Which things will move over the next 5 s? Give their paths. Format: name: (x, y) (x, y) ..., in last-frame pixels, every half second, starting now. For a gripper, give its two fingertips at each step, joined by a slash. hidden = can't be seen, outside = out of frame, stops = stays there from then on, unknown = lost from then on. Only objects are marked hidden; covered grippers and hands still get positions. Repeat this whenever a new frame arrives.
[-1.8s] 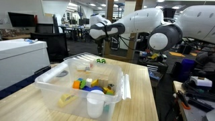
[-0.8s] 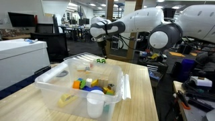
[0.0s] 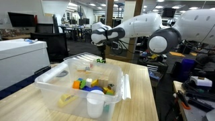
gripper: (105, 58)/(105, 62) (106, 58)/(106, 63) (106, 60)/(107, 62) (106, 59)/(106, 61) (105, 56)/(106, 61) (102, 58)/(103, 62) (102, 58)/(103, 62) (102, 58)/(103, 62) (102, 58)/(103, 62) (101, 55)/(100, 61) (103, 57)/(103, 63)

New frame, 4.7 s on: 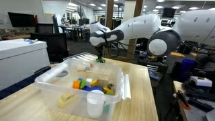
green toy car: (100, 61) (100, 60) (100, 60) (98, 58) (95, 50) (91, 41) (80, 39) (63, 50) (61, 42) (69, 39) (73, 39)
gripper: (102, 56)/(101, 61) (104, 58)/(103, 63) (104, 58)/(104, 62) (102, 56)/(102, 60) (99, 50)/(98, 53) (96, 42)/(94, 45) (85, 41)/(82, 43) (68, 51)/(65, 54) (68, 44)/(64, 46) (76, 42)/(73, 44) (81, 41)/(78, 43)

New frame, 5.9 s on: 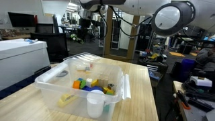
green toy car: (77, 39) (77, 39) (77, 39) (71, 39) (62, 33) (59, 23) (63, 17) (80, 29) hidden (99, 45) (83, 36)
gripper: (83, 41)/(80, 43) (83, 41)/(80, 43) (83, 41)/(80, 43) (79, 42)/(75, 43) (68, 39)/(66, 42) (60, 25)/(58, 27) (68, 18)/(66, 22) (84, 27)/(83, 32) (100, 34)/(100, 39) (104, 44)/(103, 49) (88, 35)/(85, 39)

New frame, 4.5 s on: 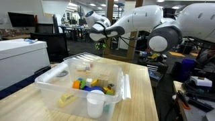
green toy car: (100, 46) (84, 36) (51, 27) (19, 18) (15, 13) hidden (6, 0) (9, 6) (11, 8) stops
gripper: (104, 44)/(103, 49) (90, 36)/(87, 40) (57, 31)/(54, 35) (30, 27)/(31, 30) (24, 22)/(26, 24) outside outside (12, 12)/(16, 12) (15, 14)/(18, 14) stops

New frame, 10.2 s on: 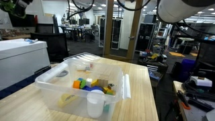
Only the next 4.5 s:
green toy car: (11, 8) (14, 10) (17, 12) (30, 21) (54, 36) (70, 46) (72, 50) (82, 57) (95, 54) (107, 47)
gripper: (15, 14)/(18, 14) (15, 14)/(18, 14) (19, 17)/(22, 17) (41, 33)/(44, 31) (66, 46)/(69, 40) (83, 54)/(84, 47) (85, 57)/(81, 48) (93, 61)/(89, 57) (105, 57)/(101, 53) (117, 47)/(115, 41)

